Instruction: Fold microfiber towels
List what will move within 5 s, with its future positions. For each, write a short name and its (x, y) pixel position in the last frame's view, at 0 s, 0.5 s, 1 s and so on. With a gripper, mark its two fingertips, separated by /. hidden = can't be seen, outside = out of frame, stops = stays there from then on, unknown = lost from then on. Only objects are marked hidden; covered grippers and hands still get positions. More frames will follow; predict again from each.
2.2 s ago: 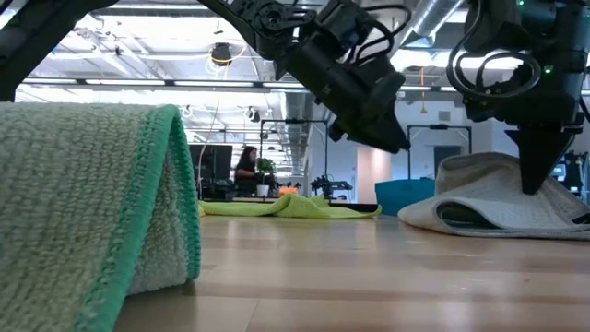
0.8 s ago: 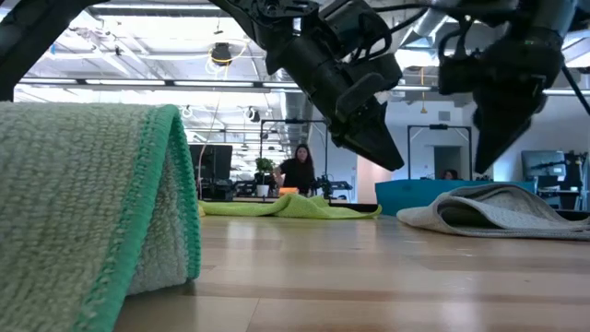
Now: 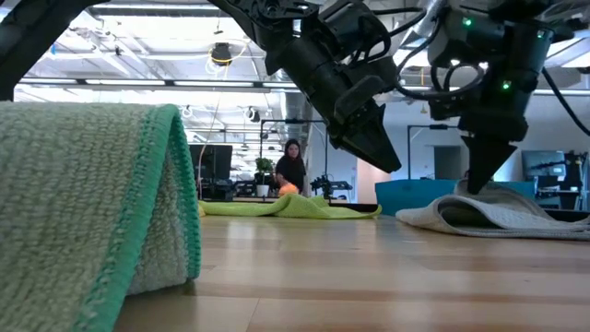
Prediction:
robot's left gripper: (392, 170)/(398, 168) (396, 167)/(400, 165) (412, 188)/(418, 189) (432, 191)/(439, 193) (424, 227)/(431, 231) (419, 189)/(425, 191) (396, 211)/(393, 219) (408, 221)/(403, 232) (422, 219)/(417, 231) (424, 223)/(423, 223) (448, 178)/(448, 178)
robot's right gripper: (471, 193)/(474, 189) (469, 172)/(472, 171) (485, 141)/(479, 144) (495, 162)/(485, 161) (493, 160)/(483, 160) (493, 160)/(482, 160) (493, 160)/(483, 160) (492, 159)/(482, 159) (493, 160)/(483, 160) (494, 157)/(484, 157) (507, 145)/(497, 146)

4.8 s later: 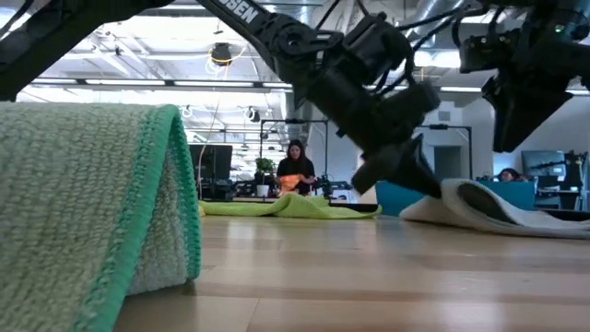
robot's left gripper: (447, 190)/(447, 190) (440, 185)/(440, 185) (419, 224)/(419, 224) (423, 223)/(422, 225) (420, 199)/(421, 204) (387, 174)/(388, 168) (399, 180)/(407, 174) (396, 210)/(406, 206) (398, 213)/(407, 210) (400, 222)/(409, 220) (412, 219)/(412, 219)
robot's right gripper: (507, 149)/(498, 149) (517, 141)/(503, 143) (514, 139)/(502, 141) (513, 139)/(501, 141) (514, 139)/(502, 141) (519, 141)/(506, 143) (519, 141)/(506, 143) (519, 141)/(506, 143) (520, 142)/(507, 143) (523, 143)/(510, 144) (532, 148)/(519, 147)

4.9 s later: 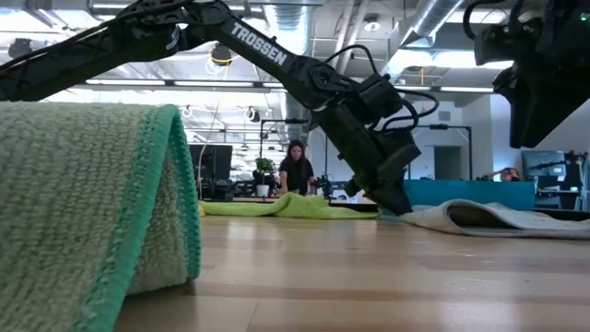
grey microfiber towel: (491, 219) (480, 208) (453, 188) (440, 177) (433, 170) (426, 162) (419, 159) (416, 170) (424, 172) (447, 156) (450, 165)
robot's left gripper: (410, 222)/(410, 222) (430, 174)/(430, 174) (425, 142)/(425, 142) (421, 123)/(421, 123) (410, 109)/(410, 109) (408, 109)/(408, 109) (403, 108)/(403, 108) (406, 132)/(406, 132) (419, 136)/(419, 136) (444, 107)/(444, 107) (440, 122)/(440, 122)
robot's right gripper: (529, 146)/(515, 146) (539, 150)/(528, 146) (540, 150)/(529, 146) (542, 150)/(530, 146) (540, 151)/(529, 146) (529, 145)/(521, 141) (511, 117)/(505, 115) (505, 108)/(500, 107) stops

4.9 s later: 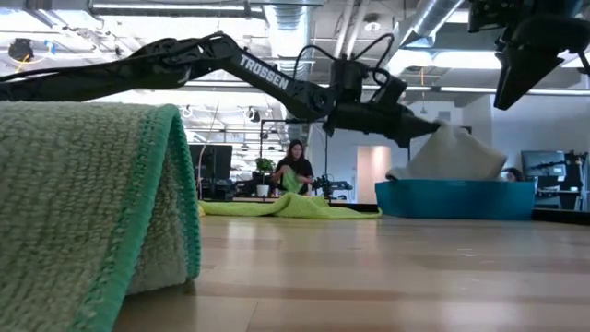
grey microfiber towel: (450, 165) (450, 165) (450, 165) (450, 165) (450, 165) (449, 165) (449, 166) (452, 167) (456, 171) (460, 175) (463, 178)
robot's left gripper: (440, 123)/(440, 123) (440, 125)/(440, 125) (441, 125)/(441, 125) (442, 124)/(442, 125) (442, 123)/(442, 123) (433, 126)/(433, 126) (427, 134)/(427, 134) (421, 135)/(425, 137) (405, 136)/(415, 141) (401, 125)/(410, 129) (377, 105)/(383, 106)
robot's right gripper: (502, 108)/(498, 105) (485, 105)/(489, 100) (471, 120)/(480, 116) (463, 125)/(470, 124) (463, 146)/(467, 144) (466, 157)/(466, 156) (461, 155)/(461, 155) (463, 155)/(463, 155) (467, 156)/(467, 156) (469, 165)/(470, 165) (463, 181)/(464, 181)

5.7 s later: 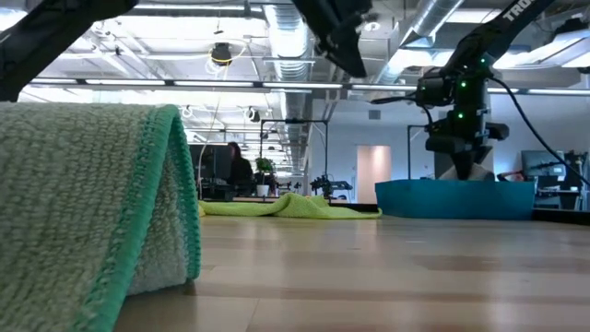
lime green microfiber towel: (290, 208) (290, 208) (290, 208) (290, 208) (290, 208) (290, 208) (290, 208) (291, 208) (296, 209) (310, 202) (332, 182)
robot's left gripper: (357, 77)/(362, 77) (342, 69)/(346, 68) (297, 57)/(301, 55) (239, 53)/(245, 52) (191, 89)/(198, 88) (175, 121)/(181, 121) (183, 120)/(190, 119) (183, 120)/(190, 119) (183, 120)/(190, 119) (209, 132)/(214, 129) (263, 123)/(268, 121)
robot's right gripper: (463, 182)/(469, 180) (456, 153)/(470, 150) (434, 88)/(441, 90) (425, 56)/(424, 62) (407, 75)/(399, 79) (377, 169)/(373, 164) (373, 213)/(371, 207) (385, 222)/(383, 217) (391, 223)/(391, 223) (396, 179)/(396, 179) (365, 98)/(365, 98)

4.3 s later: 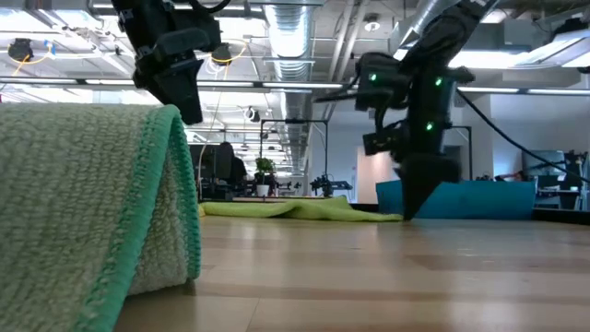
lime green microfiber towel: (301, 209) (323, 190) (339, 184) (344, 186) (345, 185) (347, 185) (348, 184) (337, 180) (322, 174) (312, 167) (318, 173)
robot's left gripper: (193, 125)/(200, 123) (235, 130)/(240, 127) (285, 124)/(291, 124) (242, 177)/(254, 174) (222, 194)/(235, 190) (233, 207)/(246, 204) (233, 213)/(246, 210) (243, 204)/(250, 203) (259, 164)/(259, 164) (243, 113)/(243, 113) (233, 135)/(233, 135)
robot's right gripper: (406, 216)/(406, 216) (380, 121)/(380, 121) (362, 99)/(362, 99) (385, 110)/(385, 110) (385, 108)/(385, 108) (385, 108)/(385, 108) (385, 108)/(385, 108) (385, 108)/(385, 108) (390, 107)/(390, 107) (399, 104)/(400, 104) (412, 107)/(412, 107)

